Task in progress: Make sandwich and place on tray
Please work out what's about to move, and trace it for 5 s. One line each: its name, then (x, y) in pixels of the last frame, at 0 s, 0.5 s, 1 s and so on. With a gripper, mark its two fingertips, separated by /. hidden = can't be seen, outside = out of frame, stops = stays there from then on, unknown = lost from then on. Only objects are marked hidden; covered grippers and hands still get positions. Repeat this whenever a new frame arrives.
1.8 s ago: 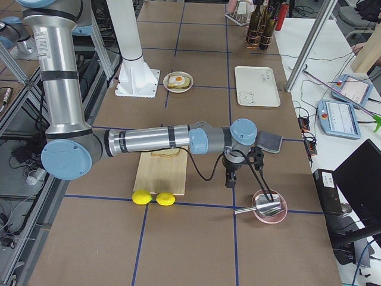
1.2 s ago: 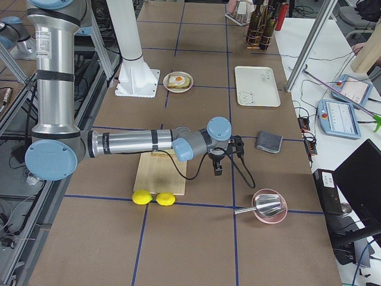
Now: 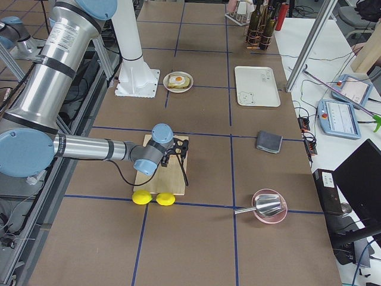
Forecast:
slice of bread: (166, 150) (166, 150) (166, 150) (166, 150) (166, 147) (166, 145) (169, 135) (172, 123) (181, 94) (182, 84) (180, 81)
robot's right gripper: (170, 147)/(167, 162) (167, 149)/(164, 160) (166, 149)/(164, 159) (165, 151)/(164, 155) (165, 149)/(165, 151) (165, 149)/(164, 150) (164, 144)/(164, 145) (169, 130)/(169, 131) (182, 99)/(181, 100) (181, 79)/(181, 80) (178, 79)/(178, 80)

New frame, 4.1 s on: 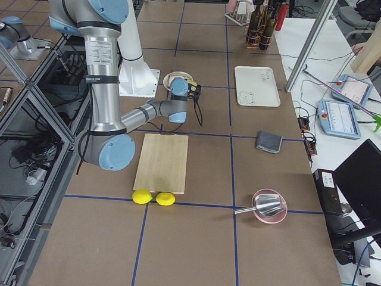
slice of bread: (184, 86) (182, 83) (179, 80) stops
robot's left gripper: outside outside outside outside outside outside outside (220, 6)/(218, 9) (211, 25)/(211, 27) (195, 49)/(196, 51) (184, 66)/(184, 68)
robot's right gripper: (182, 92)/(182, 93) (180, 77)/(180, 78) (177, 80)/(177, 81) (177, 80)/(177, 81) (177, 81)/(177, 82) (178, 79)/(176, 84) (182, 74)/(179, 85) (195, 81)/(190, 94) (196, 101)/(192, 115) (196, 110)/(193, 124) (196, 110)/(194, 124)

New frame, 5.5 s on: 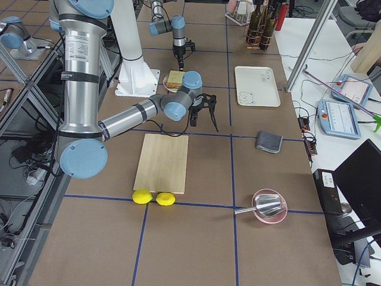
slice of bread: (177, 79) (177, 79) (177, 79) (177, 79) (177, 79) (187, 77) (198, 75) (224, 77) (244, 80) (250, 81) (254, 82)
white plate with egg on toast: (178, 82) (178, 82) (178, 82) (178, 82) (178, 82) (186, 81) (196, 80) (223, 82) (243, 85) (248, 86) (252, 86)
robot's left gripper: (181, 70)/(181, 73) (178, 72)/(178, 74) (176, 73)/(177, 75) (176, 74)/(176, 74) (176, 74)/(176, 74) (176, 75)/(176, 75) (188, 73)/(188, 73) (211, 76)/(211, 77) (232, 80)/(233, 80) (238, 81)/(239, 81) (238, 81)/(242, 81)
robot's right gripper: (197, 111)/(194, 125) (197, 111)/(195, 126) (197, 111)/(195, 126) (197, 111)/(195, 126) (197, 112)/(195, 126) (196, 112)/(194, 126) (193, 116)/(191, 131) (184, 122)/(182, 138) stops

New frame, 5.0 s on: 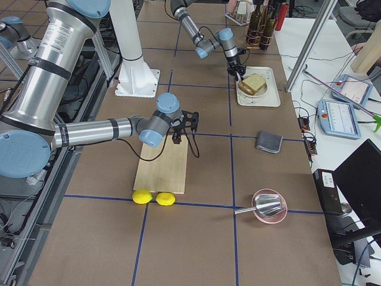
robot's left gripper: (238, 81)/(242, 81) (235, 75)/(240, 75) (225, 64)/(229, 64) (213, 47)/(214, 48) (216, 28)/(216, 30) (221, 7)/(220, 10) outside outside outside outside outside
robot's right gripper: (182, 124)/(180, 140) (182, 124)/(180, 140) (184, 125)/(181, 141) (185, 136)/(182, 153) (188, 152)/(187, 170) (194, 163)/(195, 183) (206, 169)/(208, 189) (209, 168)/(212, 189) stops

